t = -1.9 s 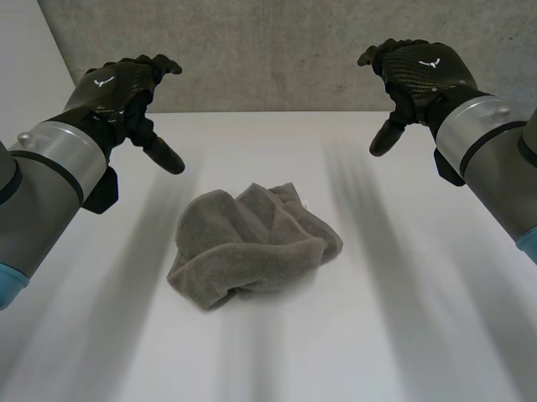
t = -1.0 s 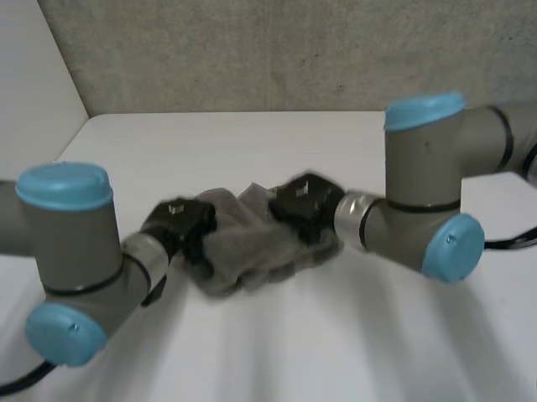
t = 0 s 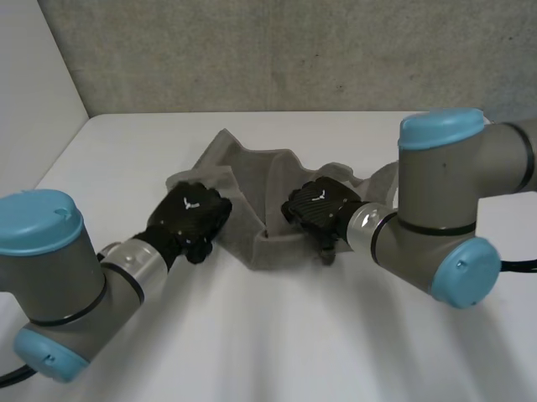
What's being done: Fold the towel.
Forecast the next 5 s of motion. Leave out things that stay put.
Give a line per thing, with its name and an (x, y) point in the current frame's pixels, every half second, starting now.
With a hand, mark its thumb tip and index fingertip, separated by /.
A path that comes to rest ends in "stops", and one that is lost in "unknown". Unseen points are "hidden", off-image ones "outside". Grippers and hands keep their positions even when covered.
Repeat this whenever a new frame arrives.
gray towel: (281, 203) (281, 203) (282, 204) (295, 214) (295, 215) (290, 215) (282, 225) (274, 234) (273, 235) (270, 235) (267, 236)
left robot hand: (199, 255)/(222, 221) (217, 218)/(244, 175) (239, 225)/(270, 184) (239, 235)/(269, 201) (233, 243)/(250, 221) (209, 249)/(228, 227) (202, 244)/(229, 211) (199, 244)/(234, 202) (191, 258)/(216, 230) (177, 266)/(200, 240) (161, 274)/(179, 252)
right robot hand: (327, 260)/(288, 218) (338, 231)/(305, 205) (367, 235)/(339, 214) (421, 282)/(383, 259) (423, 285)/(382, 254) (407, 275)/(369, 242) (399, 275)/(361, 242) (392, 279)/(353, 247) (390, 283)/(349, 249) (391, 278)/(352, 245) (387, 252)/(337, 207)

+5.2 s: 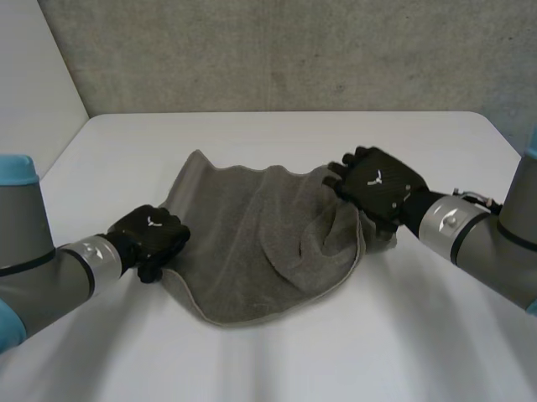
gray towel: (265, 237) (265, 237) (273, 220) (271, 170) (256, 113) (254, 149) (272, 208) (275, 218) stops
left robot hand: (154, 277)/(170, 257) (151, 276)/(164, 258) (128, 210)/(125, 198) (105, 168)/(94, 157) outside (124, 132)/(114, 123) (108, 196)/(99, 184) (124, 199)/(123, 179) (148, 187)/(156, 158) (167, 187)/(182, 133) (157, 205)/(174, 131)
right robot hand: (383, 237)/(326, 182) (366, 224)/(333, 206) (424, 162)/(398, 147) (477, 139)/(451, 131) outside (404, 136)/(382, 115) (460, 200)/(427, 177) (451, 204)/(419, 173) (425, 193)/(397, 153) (404, 194)/(377, 142) (421, 228)/(395, 186)

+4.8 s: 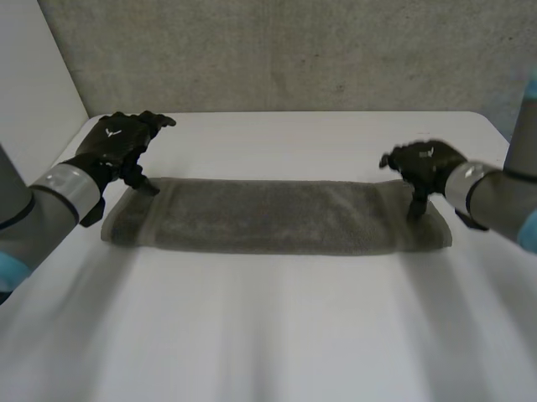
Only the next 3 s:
gray towel: (276, 216) (281, 216) (316, 225) (273, 228) (277, 231) (263, 236) (255, 239)
left robot hand: (156, 192)/(174, 124) (158, 224)/(175, 142) (146, 219)/(160, 132) (147, 215)/(160, 129) (161, 222)/(176, 137) (179, 212)/(194, 125) (190, 206)/(206, 118)
right robot hand: (413, 218)/(382, 164) (433, 244)/(415, 218) (427, 190)/(411, 167) (255, 256)/(219, 220) (353, 271)/(323, 240) (305, 249)/(262, 202) (277, 235)/(225, 180)

